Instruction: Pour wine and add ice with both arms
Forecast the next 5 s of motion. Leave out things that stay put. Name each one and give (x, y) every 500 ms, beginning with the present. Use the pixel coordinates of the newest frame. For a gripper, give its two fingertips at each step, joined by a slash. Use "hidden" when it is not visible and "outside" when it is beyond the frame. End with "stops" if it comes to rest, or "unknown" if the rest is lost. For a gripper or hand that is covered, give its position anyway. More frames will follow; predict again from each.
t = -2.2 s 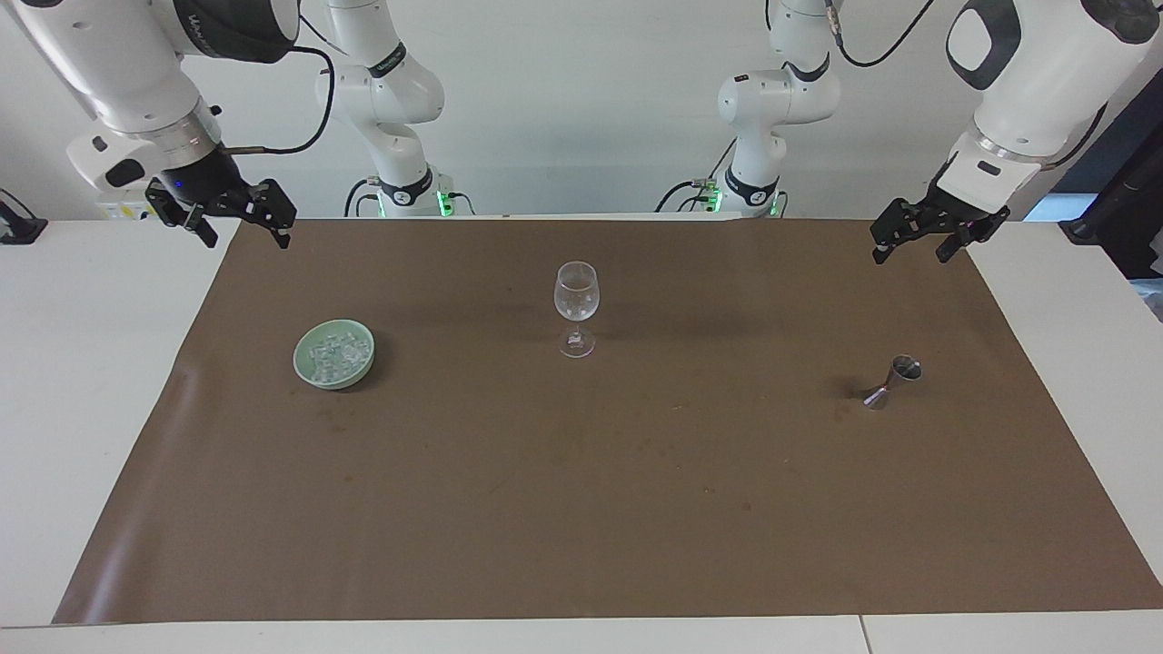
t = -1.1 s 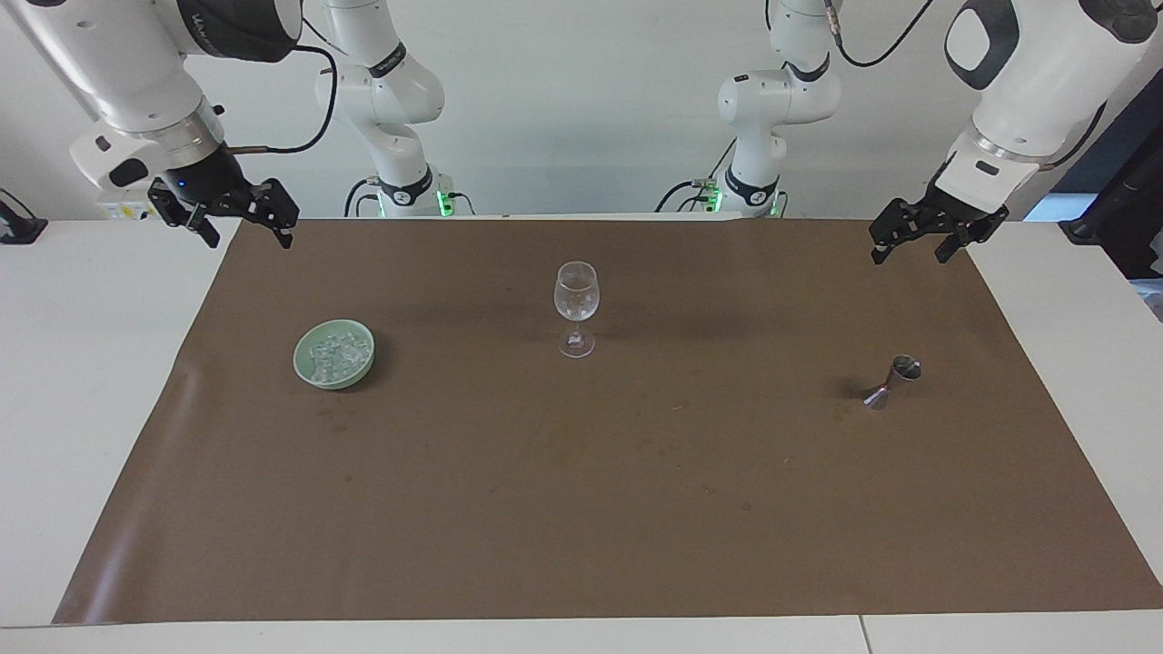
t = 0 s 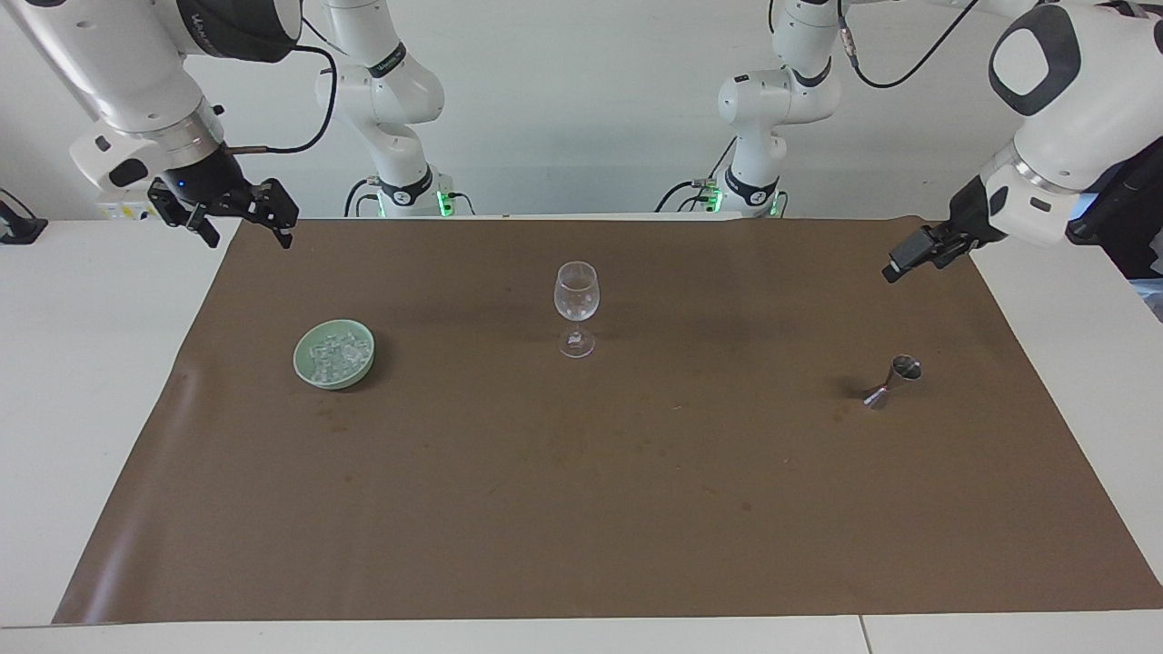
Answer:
metal jigger: (892, 381) (892, 381) (892, 381) (892, 381) (892, 381) (892, 381) (892, 381) (892, 381) (892, 381) (890, 377) (872, 345)
robot's left gripper: (892, 278)/(936, 264) (939, 352)/(940, 311) (957, 385)/(943, 339) (960, 405)/(938, 363) (936, 408)/(910, 363) (915, 409)/(886, 367) (900, 412)/(871, 369) (898, 409)/(870, 369) (893, 402)/(874, 377) (887, 393)/(880, 384) (870, 360)/(863, 351)

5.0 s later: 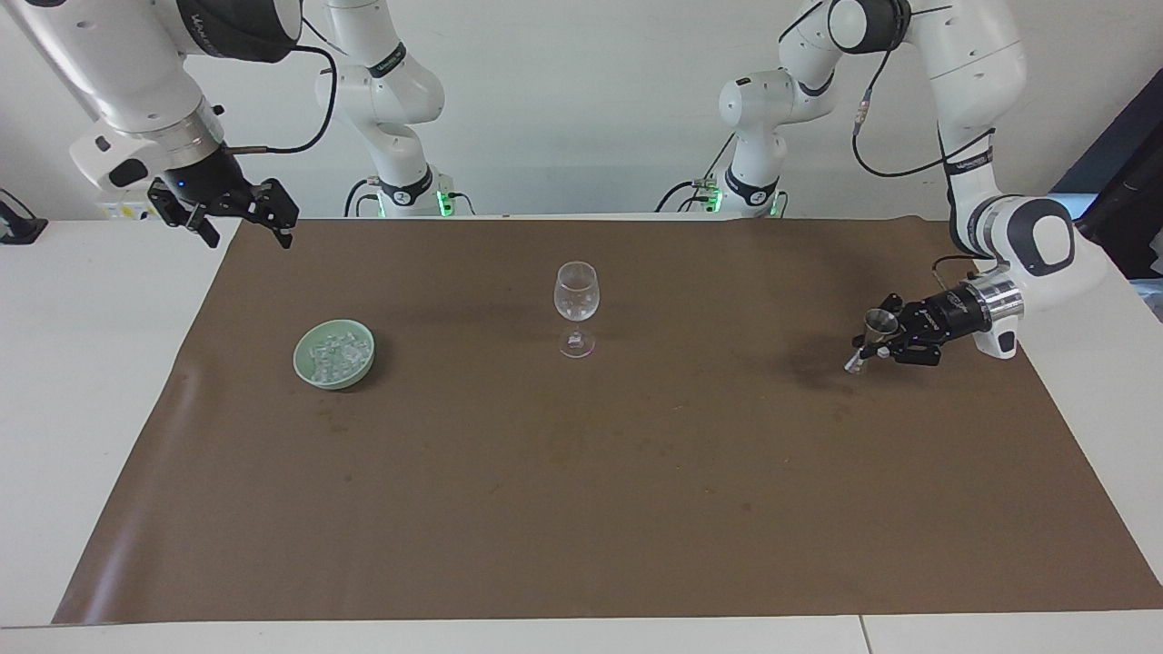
metal jigger: (870, 342) (796, 300) (718, 278) (663, 274) (636, 274) (624, 275) (622, 277) (620, 278) (617, 275) stops
robot's left gripper: (864, 356)/(858, 346) (794, 307)/(791, 298) (708, 289)/(708, 280) (660, 288)/(660, 278) (631, 288)/(631, 278) (621, 290)/(620, 280) (622, 293)/(622, 284) (622, 293)/(623, 285) (619, 288)/(621, 280) stops
robot's right gripper: (217, 242)/(285, 243) (217, 242)/(285, 243) (217, 242)/(285, 243) (217, 242)/(285, 243) (217, 242)/(285, 243) (217, 242)/(285, 243) (217, 241)/(285, 242) (230, 242)/(297, 240) (284, 284)/(344, 263) (287, 325)/(335, 297) (305, 354)/(332, 337)

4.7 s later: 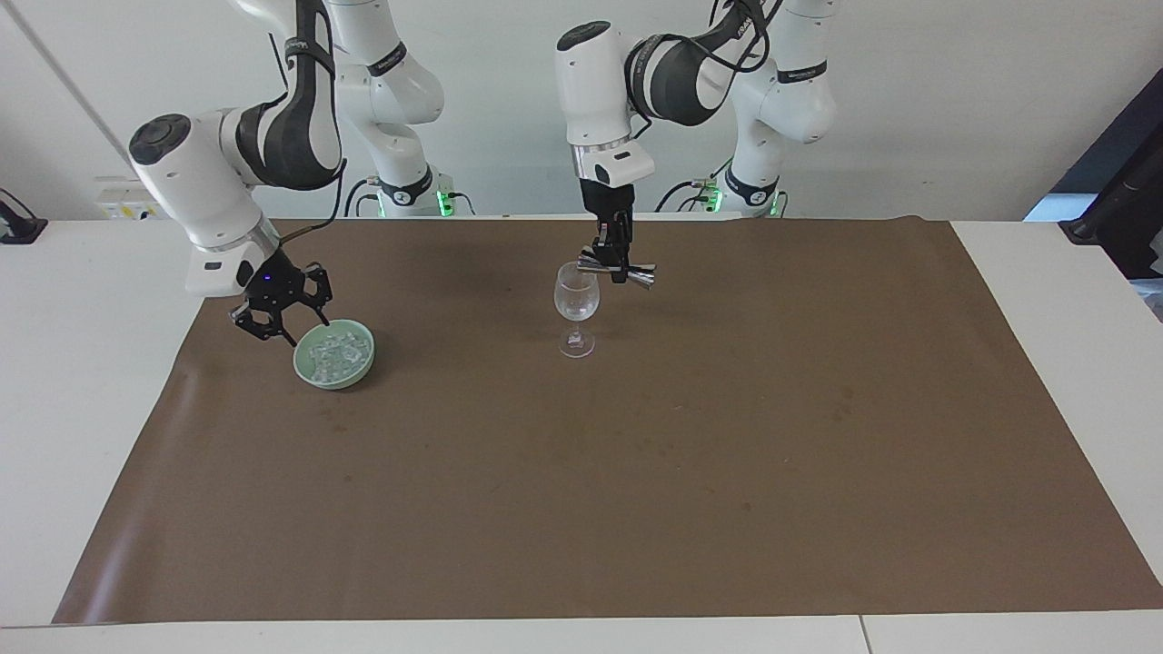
metal jigger: (616, 269) (619, 267) (651, 284) (734, 312) (797, 341) (847, 366) (876, 377) (885, 378) stops
robot's left gripper: (619, 282)/(623, 275) (622, 281)/(624, 274) (652, 298)/(651, 289) (734, 329)/(731, 318) (810, 360)/(804, 350) (843, 388)/(836, 378) (872, 392)/(864, 382) (883, 391)/(875, 382) (883, 392)/(875, 383) (889, 397)/(870, 377) (910, 397)/(878, 359)
robot's right gripper: (293, 343)/(324, 324) (314, 359)/(341, 342) (331, 359)/(357, 343) (333, 361)/(359, 345) (342, 361)/(367, 346) (334, 361)/(360, 346) (336, 364)/(360, 349) (336, 363)/(361, 349) (341, 361)/(359, 350) stops

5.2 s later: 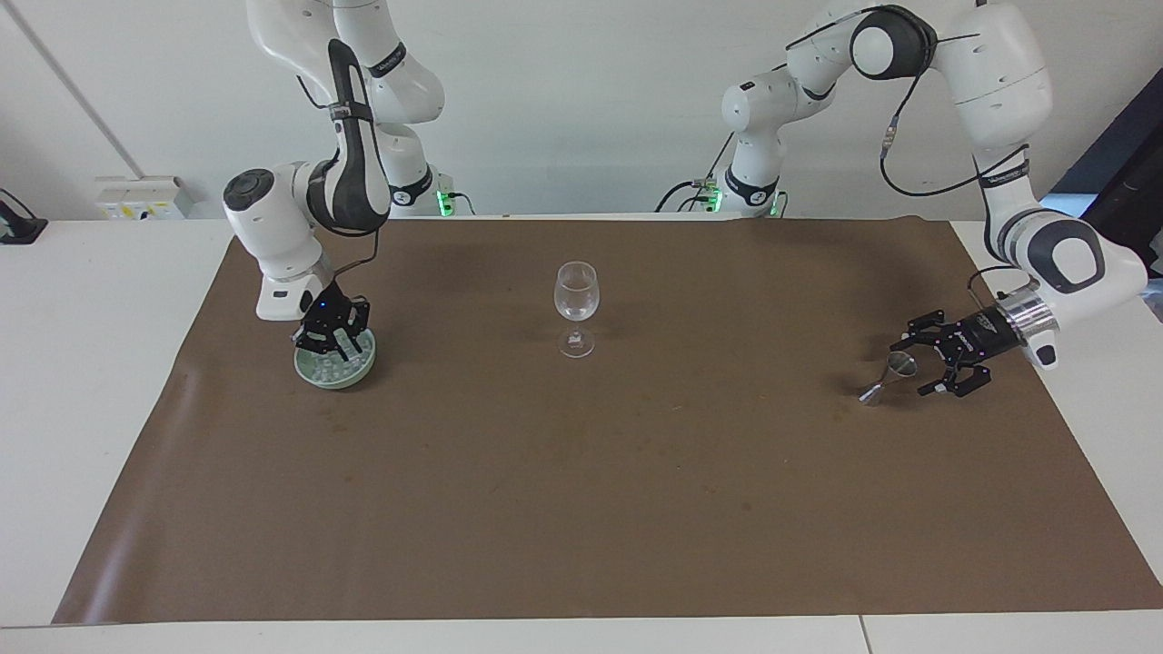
clear ice cube: (349, 352) (349, 352) (347, 326) (458, 273) (553, 264) (576, 281) (579, 292) (580, 304) stops
robot's left gripper: (920, 392)/(894, 353) (949, 378)/(938, 339) (911, 346)/(937, 317) (920, 319)/(962, 304) (911, 286)/(964, 279) (899, 253)/(956, 249) (894, 244)/(952, 243) stops
robot's right gripper: (346, 359)/(357, 353) (344, 361)/(355, 354) (341, 331)/(354, 325) (465, 259)/(479, 255) (554, 269)/(568, 265) (572, 285)/(584, 281) (570, 285)/(583, 282) (562, 280)/(591, 273) (451, 285)/(503, 285) (326, 279)/(385, 288) (222, 250)/(286, 255)

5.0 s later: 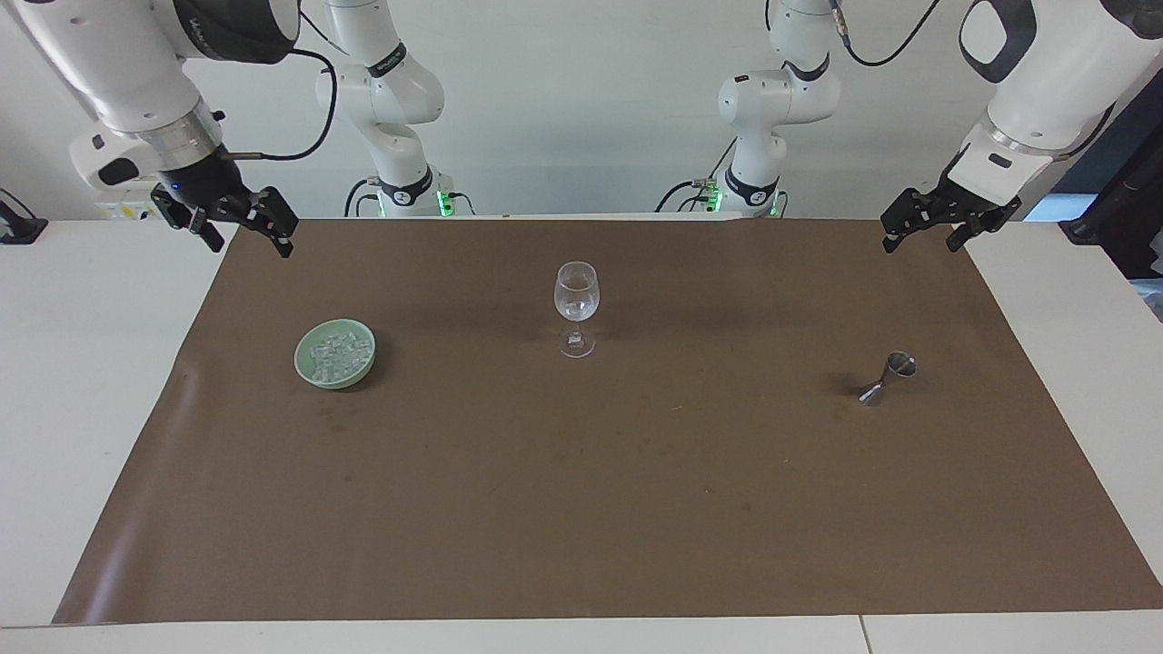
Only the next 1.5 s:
robot's right gripper: (224, 251)/(288, 256) (204, 238)/(273, 237) stops

